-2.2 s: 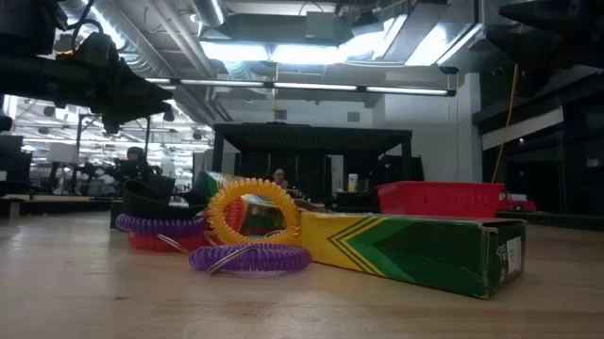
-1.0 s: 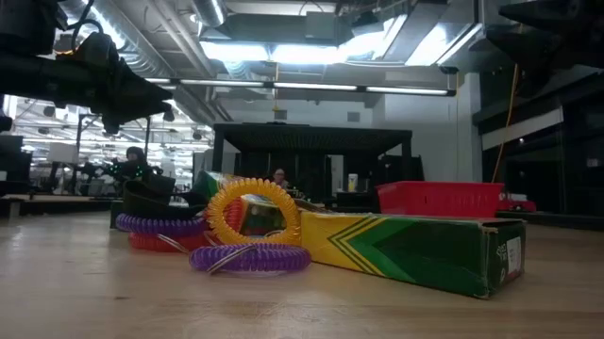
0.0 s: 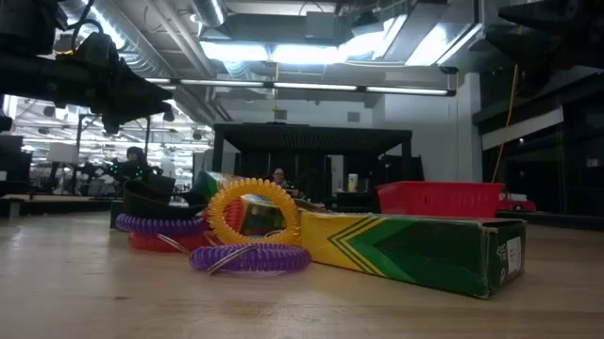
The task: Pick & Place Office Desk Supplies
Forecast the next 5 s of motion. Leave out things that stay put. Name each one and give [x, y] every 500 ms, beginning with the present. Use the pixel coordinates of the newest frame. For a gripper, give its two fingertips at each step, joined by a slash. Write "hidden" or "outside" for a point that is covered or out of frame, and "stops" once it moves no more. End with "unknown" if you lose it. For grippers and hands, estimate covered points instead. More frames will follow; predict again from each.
purple coil keychain: [162, 224] [162, 224] [162, 224] [162, 224] [162, 224] [162, 224] [162, 224] [162, 224] [156, 227] [148, 230] [150, 229]
twisted black band: [164, 204] [164, 204] [164, 204] [164, 204] [164, 204] [164, 204] [164, 204] [163, 204] [152, 210] [135, 220] [124, 232]
black band: [153, 194] [153, 194] [153, 194] [153, 194] [153, 194] [153, 194] [153, 194] [152, 195] [118, 211] [74, 231] [74, 231]
green and yellow crayon box: [253, 207] [253, 207] [253, 207] [253, 207] [253, 207] [253, 207] [253, 207] [260, 208] [265, 209] stops
left gripper: [171, 107]/[173, 95] [169, 108]/[172, 97] [170, 107]/[172, 95] [171, 108]/[173, 97] [178, 112]/[181, 105] [191, 122]/[195, 119] [237, 144]/[251, 124] [222, 186]/[314, 142] [173, 204]/[335, 160] [153, 192]/[332, 160] [210, 150]/[311, 130]
right gripper: [485, 35]/[498, 12] [487, 31]/[502, 7] [487, 31]/[501, 8] [473, 44]/[486, 27] [472, 49]/[484, 35] stops

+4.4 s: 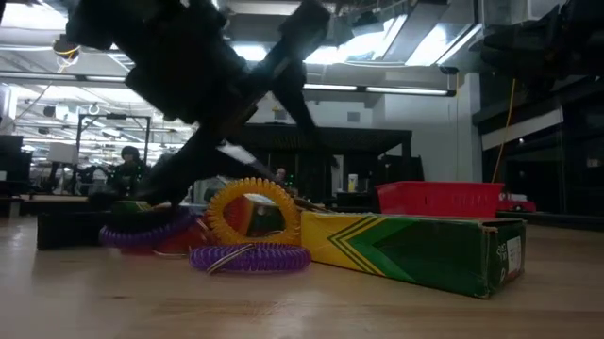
yellow coil keychain: [253, 215] [253, 215] [253, 215] [253, 215] [253, 215] [252, 216] [247, 138] [84, 79] hidden hidden hidden
twisted black band: [138, 218] [126, 230] [115, 242] [110, 247] stops
left gripper: [142, 201]/[336, 166] [199, 159]/[316, 136] [256, 117]/[295, 106] [277, 139]/[287, 133] [264, 180]/[279, 174] [245, 207]/[266, 198] [242, 128]/[256, 120] [86, 68]/[96, 62] outside outside outside
right gripper: [474, 51]/[484, 38] [474, 51]/[484, 38] [474, 51]/[484, 38] [471, 49]/[483, 34] [469, 47]/[483, 30] [468, 48]/[484, 29] [468, 48]/[485, 27] [468, 48]/[485, 26] [473, 62]/[483, 47] [476, 73]/[482, 57] [478, 77]/[482, 59]

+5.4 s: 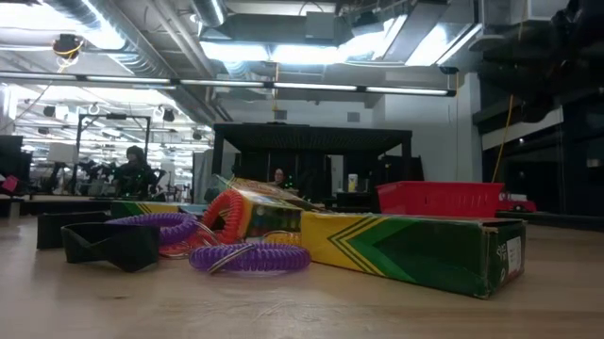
purple coil keychain: [151, 229] [151, 229] [151, 228] [153, 225] [159, 230] [159, 230] [155, 211] [152, 191] [55, 64] hidden hidden
left gripper: outside [92, 89]/[98, 85] [191, 153]/[200, 148] [160, 228]/[180, 221] [196, 161]/[208, 154] [161, 229]/[185, 222] [164, 208]/[182, 202] [166, 187]/[179, 182] [81, 64]/[96, 59] outside outside
right gripper: [478, 77]/[482, 59] [478, 84]/[485, 66] [475, 97]/[482, 73] [475, 99]/[481, 75] [475, 102]/[481, 78] [475, 102]/[481, 78] [475, 103]/[481, 79] [475, 103]/[481, 80] [475, 106]/[482, 83] [476, 111]/[483, 90] [476, 112]/[484, 91]

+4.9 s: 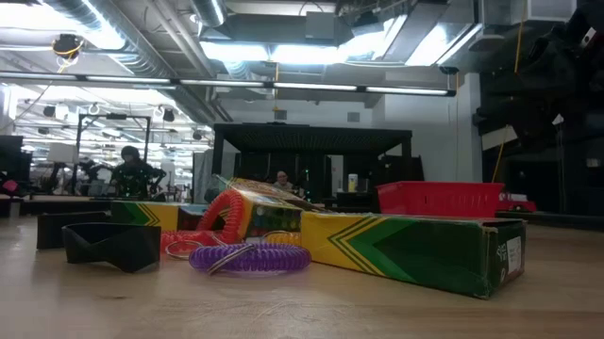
left gripper: outside outside outside outside [121, 250]/[146, 246] outside outside outside outside [7, 33]/[12, 29] [203, 105]/[212, 97]

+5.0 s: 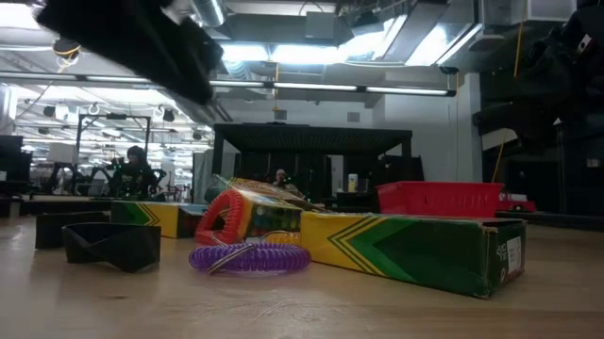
red coil keychain: [221, 218] [209, 230] [205, 235] [198, 232] [172, 219] hidden hidden hidden hidden hidden hidden
green and yellow crayon box: [265, 210] [274, 212] stops
left gripper: [203, 105]/[212, 97] [209, 197]/[227, 191] [212, 234]/[233, 229] [206, 231]/[225, 226] [177, 216]/[197, 211] outside outside outside outside outside outside
right gripper: [473, 118]/[483, 97] [473, 118]/[483, 97] [473, 118]/[483, 97] [473, 119]/[483, 98] [473, 119]/[483, 98] [473, 120]/[482, 101] [475, 128]/[477, 111] [477, 133]/[473, 118] [485, 87]/[487, 63] outside outside

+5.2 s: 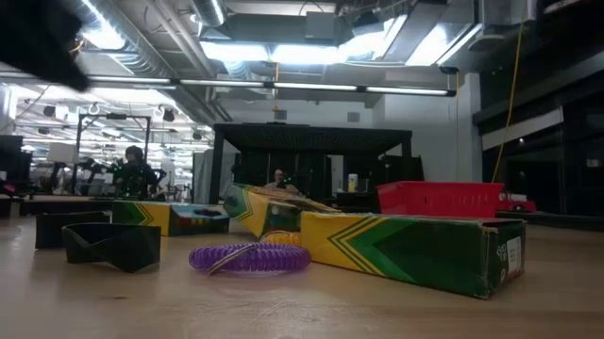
purple coil keychain: [250, 258] [250, 258] [250, 258] [251, 259] [220, 206] [181, 139] hidden hidden hidden hidden hidden
twisted black band: [111, 247] [111, 247] [111, 247] [111, 247] [103, 248] [92, 249] stops
left gripper: [81, 91]/[90, 85] [183, 103]/[192, 96] [237, 175]/[255, 167] [263, 245]/[285, 236] [237, 195]/[254, 186] [197, 117]/[210, 107] outside outside outside outside outside

